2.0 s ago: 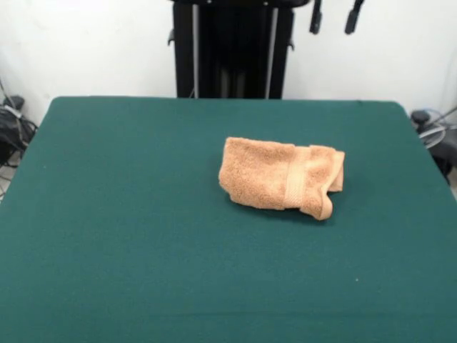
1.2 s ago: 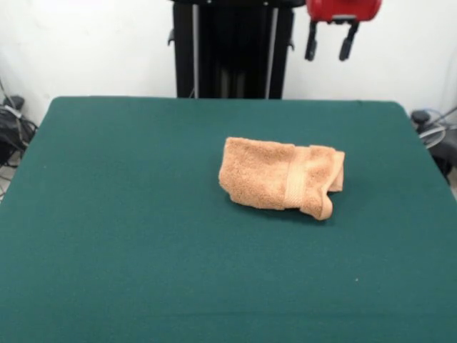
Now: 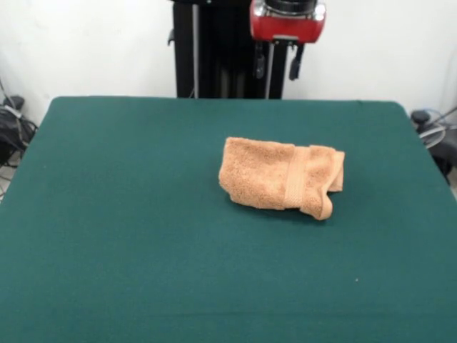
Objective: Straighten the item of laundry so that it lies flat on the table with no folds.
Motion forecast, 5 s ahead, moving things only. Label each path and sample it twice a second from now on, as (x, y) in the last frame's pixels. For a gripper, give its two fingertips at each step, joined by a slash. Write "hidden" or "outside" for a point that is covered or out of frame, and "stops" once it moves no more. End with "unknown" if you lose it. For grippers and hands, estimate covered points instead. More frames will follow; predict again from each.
gripper: (292, 80)/(266, 79) (290, 95)/(264, 94) (296, 112)/(271, 111) (295, 127)/(270, 126) (282, 141)/(256, 140) (279, 148)/(253, 147) (277, 158)/(252, 156) (266, 171)/(241, 169) (256, 172)/(231, 170) (256, 171)/(231, 169) (264, 158)/(238, 156)

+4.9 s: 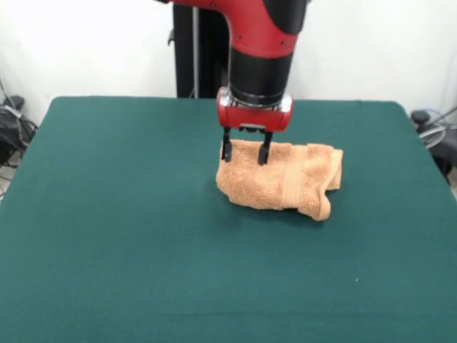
orange towel: (278, 177) (278, 177) (278, 177) (278, 177) (278, 177) (278, 177) (277, 177) (271, 170) (276, 176) stops
gripper: (259, 165)/(233, 163) (272, 150)/(245, 148) (268, 151)/(241, 149) (254, 153)/(227, 150) (252, 153)/(226, 150) (253, 155)/(227, 153) (251, 170)/(227, 168) (239, 171)/(215, 169) (225, 166)/(200, 163) (230, 165)/(205, 162) (238, 166)/(212, 164)

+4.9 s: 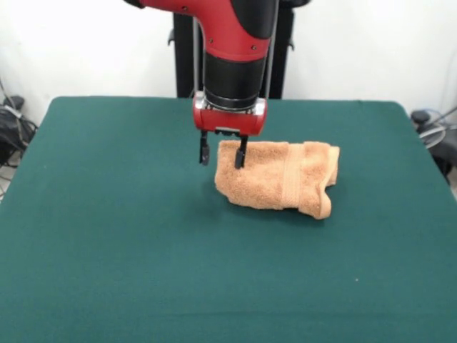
gripper: (237, 166)/(212, 164) (238, 170)/(214, 167) (238, 171)/(213, 169) (238, 171)/(213, 169) (243, 171)/(219, 169) (256, 178)/(231, 177) (249, 179)/(224, 177) (246, 178)/(221, 176) (245, 180)/(221, 178) (244, 182)/(220, 180) (236, 183)/(234, 183)

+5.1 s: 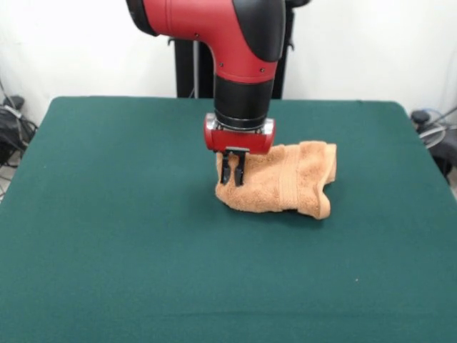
orange towel: (276, 178) (276, 178) (277, 179) (285, 179) (294, 174) (290, 165) (288, 154) (293, 150) (299, 147) (311, 143) (304, 131)
gripper: (235, 184)/(234, 184) (235, 184)/(234, 184) (235, 184)/(234, 184) (246, 179)/(245, 179) (257, 171)/(256, 171) (254, 155)/(253, 155) (252, 139)/(251, 139) (259, 131)/(259, 130) (272, 124)/(271, 124) (294, 116)/(293, 116) (301, 96)/(300, 96)

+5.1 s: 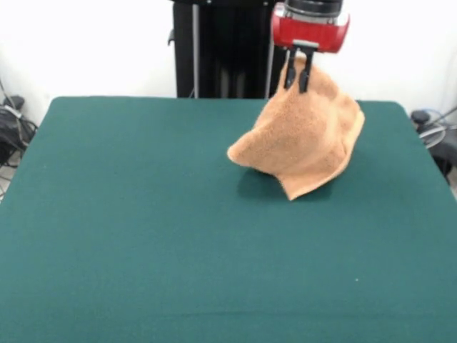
orange towel: (303, 130) (299, 109) (301, 96) (301, 91) (303, 92) (296, 126) (290, 156) stops
gripper: (298, 89)/(297, 89) (297, 63)/(296, 63) (301, 51)/(300, 51) (303, 45)/(302, 45) (305, 45)/(304, 45) (314, 46)/(295, 43) (319, 46)/(291, 42) (308, 51)/(280, 46) (283, 87)/(257, 80) (277, 109)/(253, 102) (281, 121)/(258, 114)

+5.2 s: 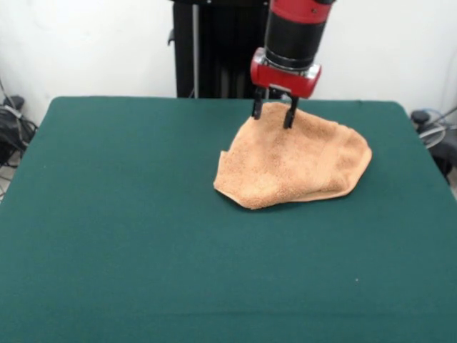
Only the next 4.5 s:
gripper: (286, 127)/(263, 120) (288, 131)/(265, 125) (278, 136)/(256, 129) (288, 142)/(265, 136) (301, 162)/(278, 156) (296, 173)/(272, 166) (293, 175)/(270, 168) (291, 185)/(268, 178) (285, 195)/(278, 193) (282, 194)/(281, 194)

